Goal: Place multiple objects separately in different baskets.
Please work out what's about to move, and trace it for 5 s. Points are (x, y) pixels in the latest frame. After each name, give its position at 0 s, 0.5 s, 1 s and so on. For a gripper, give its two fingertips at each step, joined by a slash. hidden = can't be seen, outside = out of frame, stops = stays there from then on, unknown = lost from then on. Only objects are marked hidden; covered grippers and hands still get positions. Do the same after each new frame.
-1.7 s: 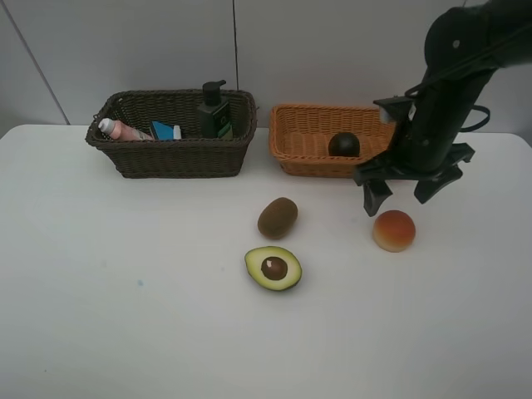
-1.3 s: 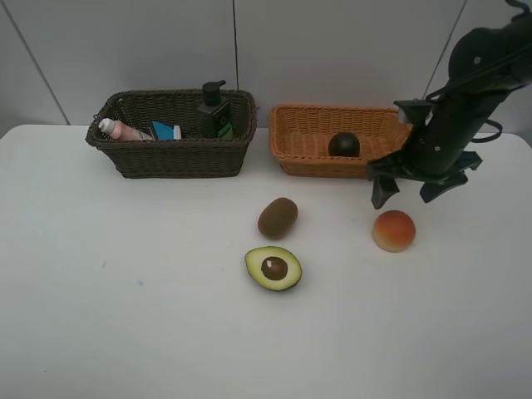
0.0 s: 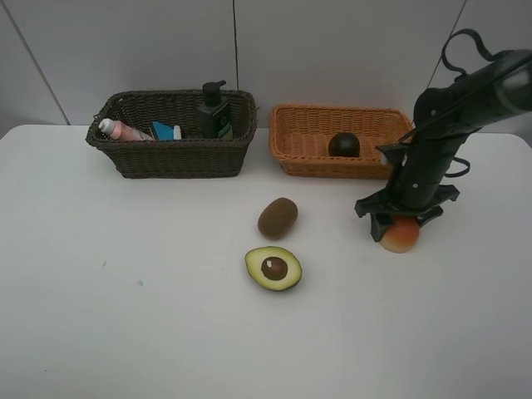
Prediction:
orange-red peach: (399, 233) (396, 167) (390, 129) (379, 130) stops
brown kiwi: (278, 218) (278, 218) (278, 218) (278, 218) (278, 218) (278, 218) (278, 218) (278, 218) (278, 218) (280, 221) (282, 150)
black robot gripper: (377, 241)/(415, 230) (374, 174)/(412, 165) (369, 134)/(409, 127) (361, 133)/(403, 132) (330, 135)/(378, 131) (268, 187)/(323, 177) (255, 196)/(310, 196) (251, 206)/(304, 211) (256, 218)/(304, 223) (262, 223)/(299, 228) (263, 152)/(300, 157)

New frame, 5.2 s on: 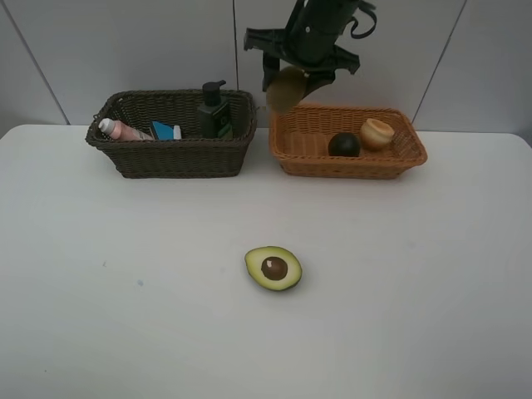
brown kiwi: (286, 90) (324, 110) (305, 131) hidden hidden (295, 128) hidden hidden hidden hidden hidden
avocado half with pit: (274, 268) (274, 268) (274, 268) (274, 268) (274, 268) (274, 268) (274, 269) (274, 271) (274, 265) (274, 237) (274, 209)
black robot gripper: (265, 91)/(303, 96) (306, 104)/(342, 108) (312, 124)/(354, 122) (294, 173)/(333, 150) (282, 233)/(319, 200) (275, 272)/(311, 238) (272, 284)/(306, 250) (269, 289)/(302, 256) (267, 287)/(299, 256) (268, 260)/(296, 233) (269, 234)/(293, 211)

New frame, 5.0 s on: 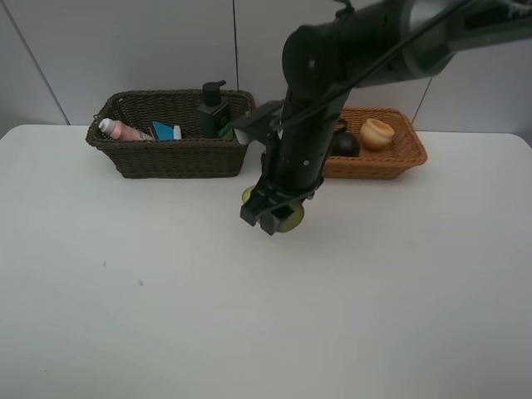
avocado half with pit: (274, 209) (351, 126) (382, 127) (377, 149) stops
black robot gripper: (269, 234)/(293, 211) (340, 139)/(365, 129) (368, 131)/(398, 123) (376, 133)/(419, 129) (428, 139)/(474, 140) (487, 172)/(526, 174) outside outside outside outside outside

